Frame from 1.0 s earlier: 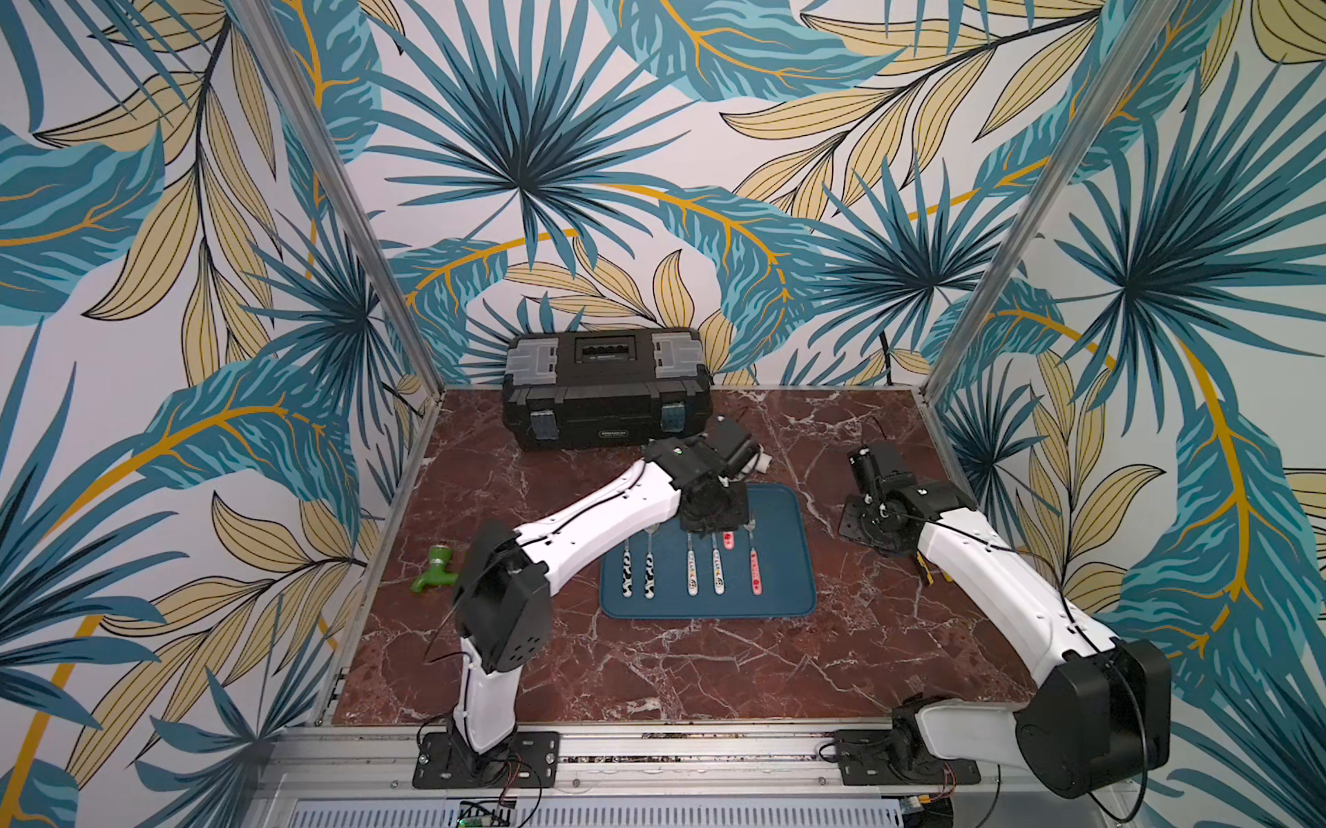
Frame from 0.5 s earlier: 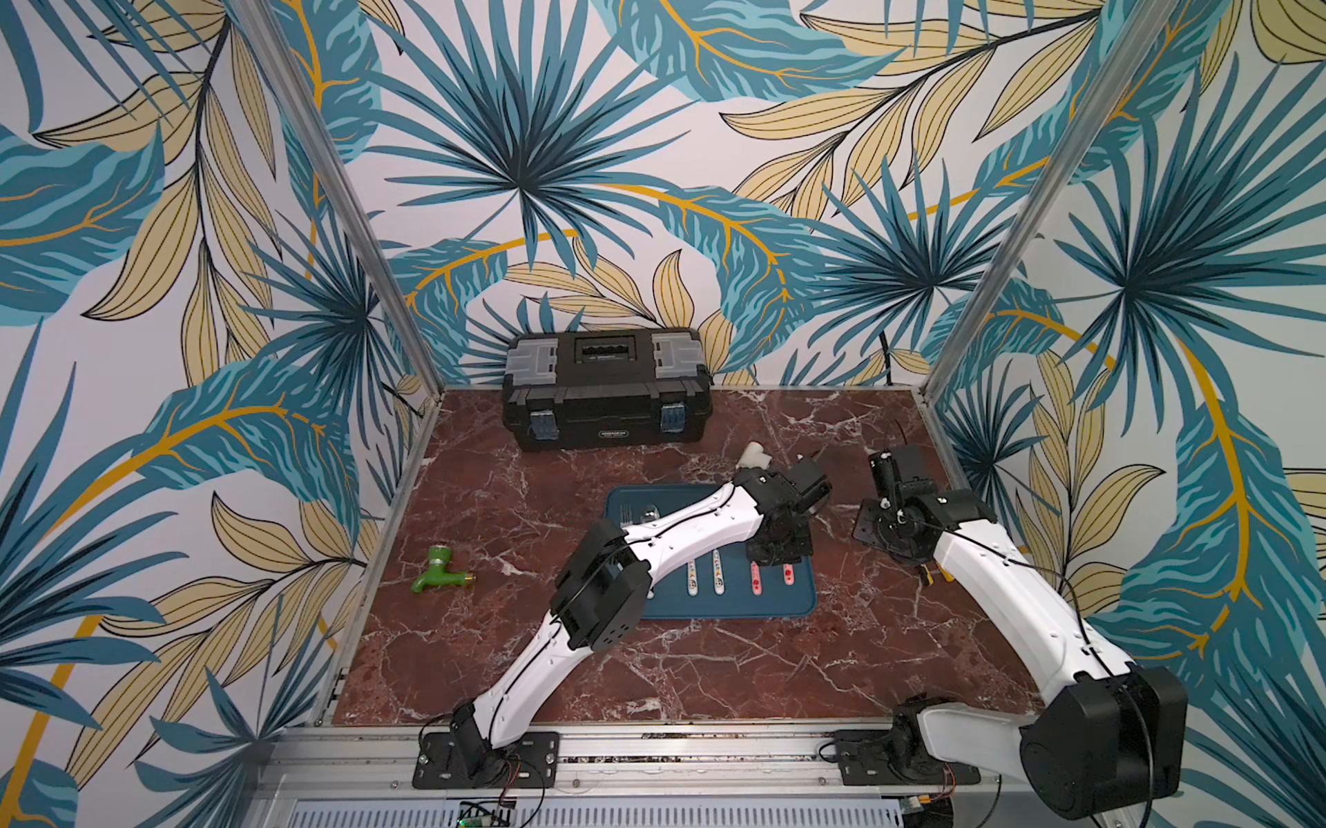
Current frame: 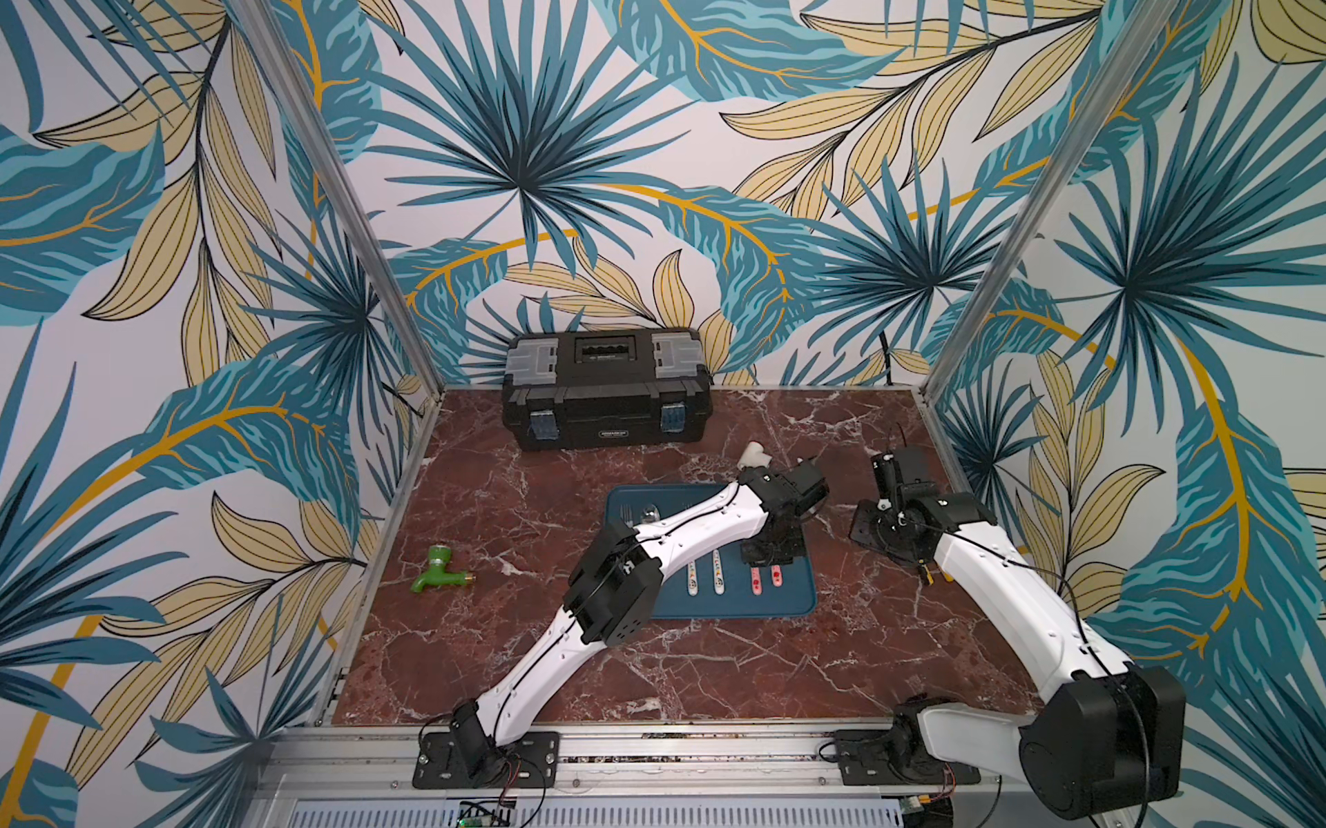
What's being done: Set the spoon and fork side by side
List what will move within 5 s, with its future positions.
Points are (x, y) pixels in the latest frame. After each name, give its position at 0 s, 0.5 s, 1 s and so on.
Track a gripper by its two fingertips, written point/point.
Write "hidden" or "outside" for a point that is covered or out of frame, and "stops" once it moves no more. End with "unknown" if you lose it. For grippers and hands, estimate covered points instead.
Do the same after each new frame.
robot's left gripper: (773, 564)/(780, 563) (775, 569)/(782, 568) (776, 572)/(784, 571) (780, 573)/(787, 572) (777, 572)/(787, 570) (776, 571)/(788, 569) (773, 566)/(787, 564) (778, 522)/(816, 522) (538, 464)/(608, 459) (450, 499)/(515, 477) (432, 502)/(490, 483)
robot's right gripper: (859, 531)/(879, 538) (856, 531)/(876, 539) (855, 530)/(875, 538) (855, 530)/(875, 538) (854, 530)/(875, 538) (855, 528)/(877, 537) (855, 528)/(877, 537) (854, 529)/(879, 539) (862, 508)/(916, 534) (813, 446)/(861, 462) (769, 473)/(818, 455)

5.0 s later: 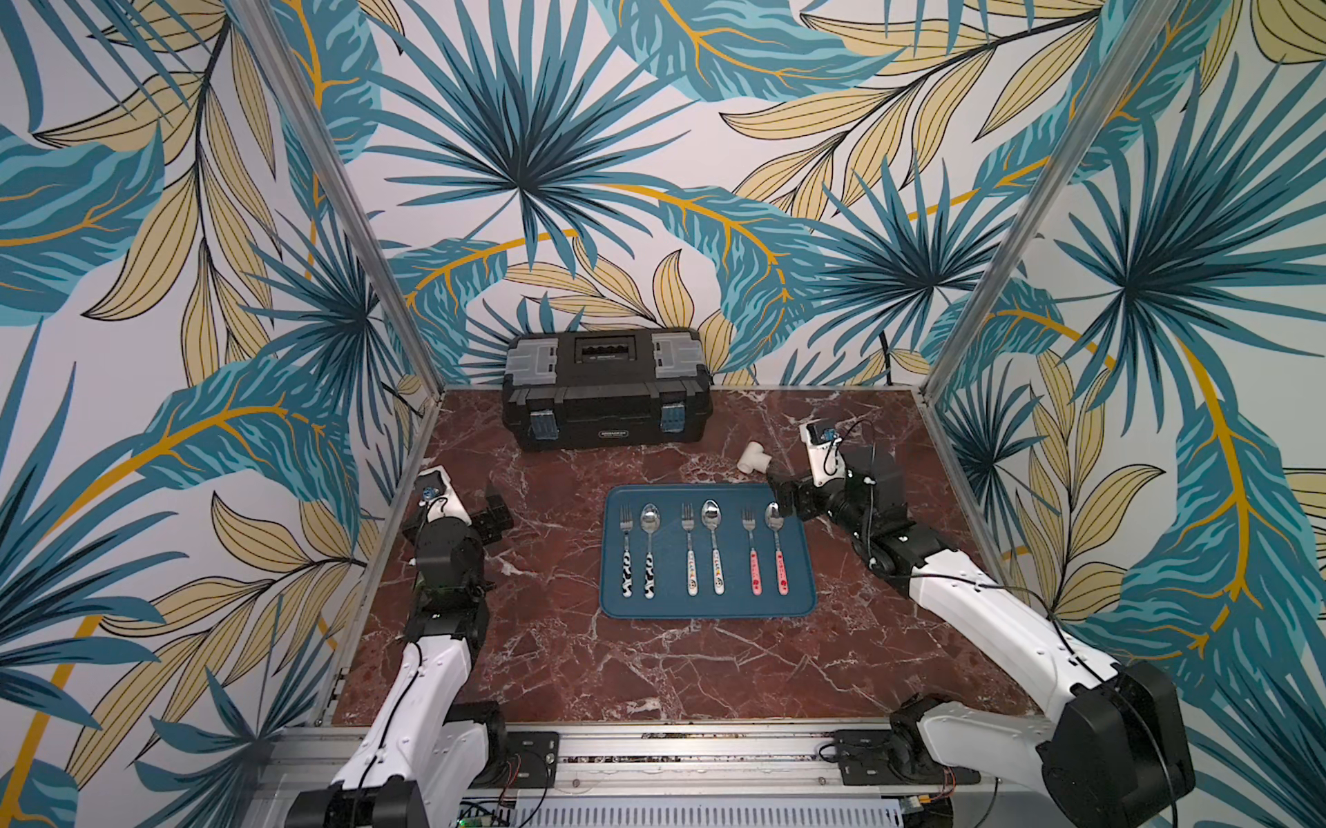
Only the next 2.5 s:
robot's left gripper: (432, 502)/(490, 483) (486, 502)/(538, 497) (499, 495)/(550, 496) stops
robot's right gripper: (769, 473)/(818, 455) (812, 477)/(867, 466) (817, 508)/(867, 502) (836, 485)/(888, 487) (821, 498)/(870, 496) (820, 499)/(869, 495)

